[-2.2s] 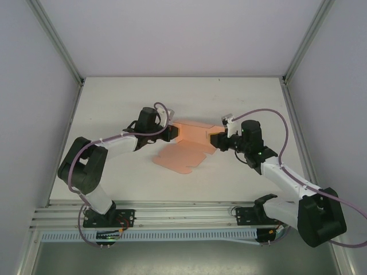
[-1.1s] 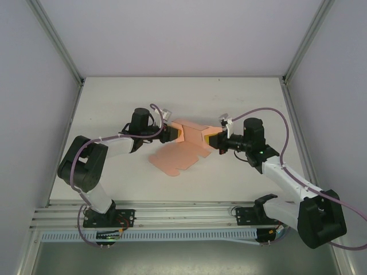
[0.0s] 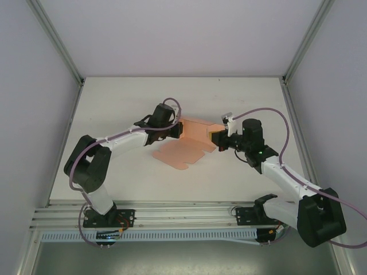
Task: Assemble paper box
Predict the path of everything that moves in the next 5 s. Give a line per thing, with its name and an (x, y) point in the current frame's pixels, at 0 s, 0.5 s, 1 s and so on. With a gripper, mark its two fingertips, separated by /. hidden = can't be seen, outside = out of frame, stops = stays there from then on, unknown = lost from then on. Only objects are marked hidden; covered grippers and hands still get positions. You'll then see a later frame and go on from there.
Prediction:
pink paper box: (186, 143) (186, 143) (184, 146) (181, 147) (181, 147) (180, 148) (179, 150) stops
robot's left gripper: (180, 127)/(180, 127) (180, 128)/(180, 128) (172, 127)/(176, 128) (172, 124)/(178, 126) (177, 128)/(181, 131) (178, 130)/(178, 130) (170, 125)/(170, 125) (168, 136)/(168, 136) (166, 138)/(166, 138) (167, 138)/(167, 138) (167, 139)/(171, 140)
robot's right gripper: (209, 132)/(209, 132) (209, 133)/(209, 133) (205, 134)/(205, 134) (203, 136)/(203, 136) (202, 139)/(202, 139) (201, 140)/(201, 140) (210, 136)/(226, 123) (188, 130)/(194, 113) (184, 133)/(186, 125) (186, 129)/(186, 129) (186, 133)/(186, 132)

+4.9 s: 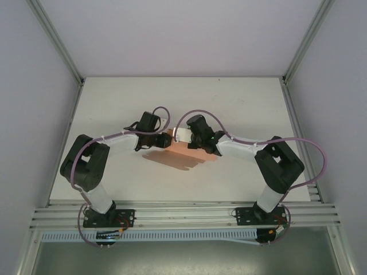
robot's left gripper: (166, 139)/(170, 140) (170, 139)/(174, 140) (169, 139)/(172, 140) (169, 137)/(170, 137) (163, 138)/(170, 140) (165, 136)/(170, 137) (169, 134)/(172, 135) (166, 139)/(170, 140) (171, 137)/(172, 138) (172, 133)/(172, 134) (169, 131)/(173, 131)

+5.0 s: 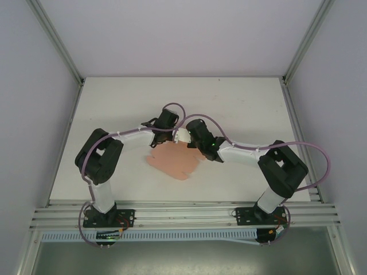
robot's left gripper: (169, 131)/(173, 131) (163, 138)/(172, 139) (158, 134)/(169, 136) (164, 136)/(167, 136) (169, 133)/(171, 134) (172, 132)/(172, 133) (173, 128)/(174, 129) (174, 127)/(175, 127) (168, 131)/(173, 132) (169, 134)/(172, 135) (170, 136)/(171, 136)
robot's right gripper: (188, 128)/(188, 128) (184, 129)/(184, 129) (184, 130)/(184, 129) (184, 130)/(184, 130) (186, 130)/(186, 130) (187, 129)/(187, 129) (190, 130)/(190, 130) (192, 129)/(192, 129) (188, 130)/(188, 130) (187, 133)/(187, 132) (181, 143)/(187, 126)

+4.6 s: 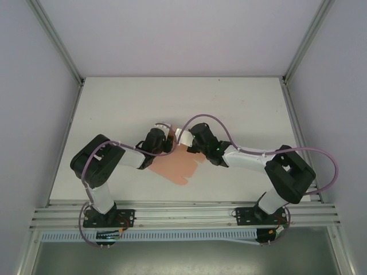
pink paper box: (177, 155) (178, 155) (178, 155) (177, 155) (175, 154) (172, 154) (171, 153) (174, 153) (175, 151) (173, 146) (170, 146)
robot's left gripper: (169, 135)/(171, 136) (170, 136)/(171, 136) (171, 136)/(173, 137) (170, 136)/(173, 137) (163, 130)/(168, 132) (169, 132)/(172, 133) (171, 132)/(172, 132) (169, 130)/(169, 131) (163, 129)/(164, 130) (155, 120)/(156, 120) (153, 125)/(153, 125)
robot's right gripper: (186, 135)/(186, 133) (181, 137)/(189, 120) (183, 120)/(195, 109) (179, 126)/(190, 118) (178, 126)/(189, 117) (178, 127)/(189, 118) (179, 127)/(189, 118) (180, 126)/(190, 117) (178, 127)/(189, 118) (193, 116)/(210, 105) (194, 124)/(211, 113)

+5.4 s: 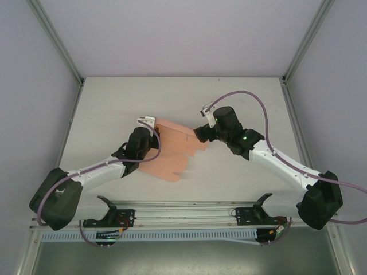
pink paper box: (170, 148) (169, 146) (170, 143) (172, 139) (174, 138) (174, 138) (176, 137) (177, 137) (176, 139) (173, 140) (171, 141)
robot's left gripper: (154, 126)/(155, 126) (155, 125)/(156, 125) (156, 125)/(156, 125) (158, 120)/(158, 120) stops
robot's right gripper: (197, 127)/(213, 116) (190, 131)/(204, 119) (181, 122)/(201, 116) (192, 120)/(214, 117) (211, 143)/(231, 140) (198, 131)/(219, 127) (191, 127)/(212, 121) (193, 123)/(215, 118) (240, 117)/(262, 120) (213, 129)/(230, 127) (190, 137)/(202, 130)

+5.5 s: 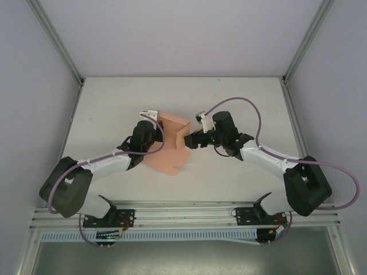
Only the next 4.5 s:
pink paper box: (169, 142) (170, 143) (172, 142) (176, 141) (181, 139) (185, 136) (186, 137) (181, 137) stops
robot's left gripper: (159, 121)/(160, 121) (162, 124)/(162, 124) (162, 124)/(162, 124) (161, 126)/(161, 126) (164, 124)/(165, 124) (165, 124)/(165, 124) (165, 126)/(166, 126) (162, 125)/(163, 125) stops
robot's right gripper: (183, 138)/(192, 131) (180, 143)/(190, 135) (183, 136)/(192, 131) (188, 131)/(193, 130) (197, 126)/(198, 126) (199, 122)/(200, 122) (198, 125)/(199, 125) (192, 126)/(206, 122) (187, 127)/(202, 120) (199, 128)/(216, 121)

